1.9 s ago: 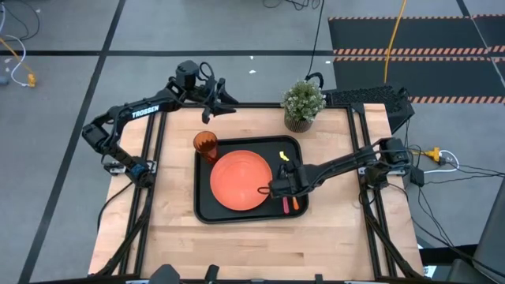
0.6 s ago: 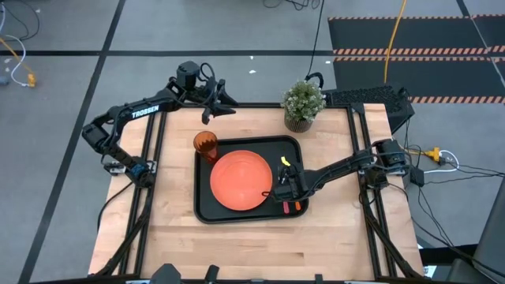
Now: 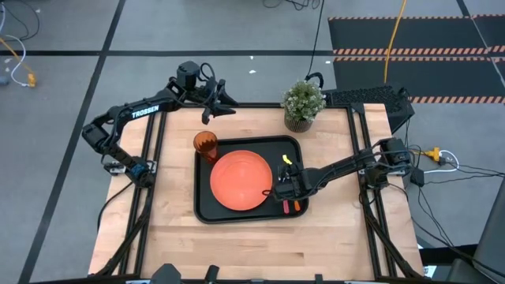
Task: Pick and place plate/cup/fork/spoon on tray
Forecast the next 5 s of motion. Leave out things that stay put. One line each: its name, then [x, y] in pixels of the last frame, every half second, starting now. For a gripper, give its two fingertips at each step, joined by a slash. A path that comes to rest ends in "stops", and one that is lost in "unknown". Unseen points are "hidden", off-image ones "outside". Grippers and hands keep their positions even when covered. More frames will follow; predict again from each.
robot's left gripper: [238, 106]/[235, 113] [238, 106]/[235, 113] [239, 118]/[234, 125] [243, 152]/[237, 161] [238, 150]/[239, 159] [211, 175]/[213, 184] [190, 196]/[193, 204] [204, 222]/[204, 232] [208, 227]/[207, 237] [206, 223]/[205, 232] [212, 223]/[211, 233]
robot's right gripper: [290, 184]/[294, 183] [294, 183]/[299, 182] [279, 178]/[283, 176] [285, 189]/[289, 185] [298, 180]/[302, 176] [306, 172]/[310, 168] [306, 175]/[310, 171] [305, 180]/[309, 176] [305, 180]/[309, 177] [305, 181]/[308, 177] [301, 182]/[305, 178]

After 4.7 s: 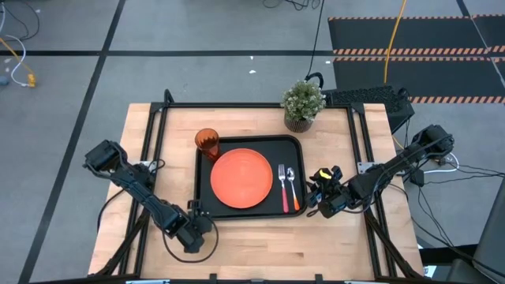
robot's left gripper: [205, 222]/[204, 232] [210, 205]/[210, 215] [200, 176]/[200, 187] [209, 174]/[207, 184] [212, 164]/[210, 173] [212, 154]/[211, 163] [207, 153]/[205, 162] [206, 169]/[205, 173] [206, 176]/[206, 176] [195, 174]/[195, 174] [199, 172]/[199, 172]
robot's right gripper: [305, 181]/[308, 177] [299, 185]/[301, 180] [314, 167]/[316, 161] [321, 168]/[321, 163] [317, 173]/[317, 168] [315, 178]/[315, 174] [315, 176]/[315, 173] [315, 174]/[315, 171] [315, 174]/[315, 171] [318, 176]/[318, 176] [316, 177]/[316, 177]

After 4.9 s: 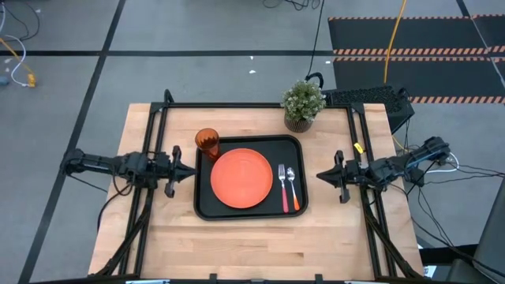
robot's right gripper: [316, 177]/[316, 177] [315, 181]/[315, 181] [318, 187]/[318, 187] [317, 188]/[317, 188] [318, 191]/[318, 191] stops

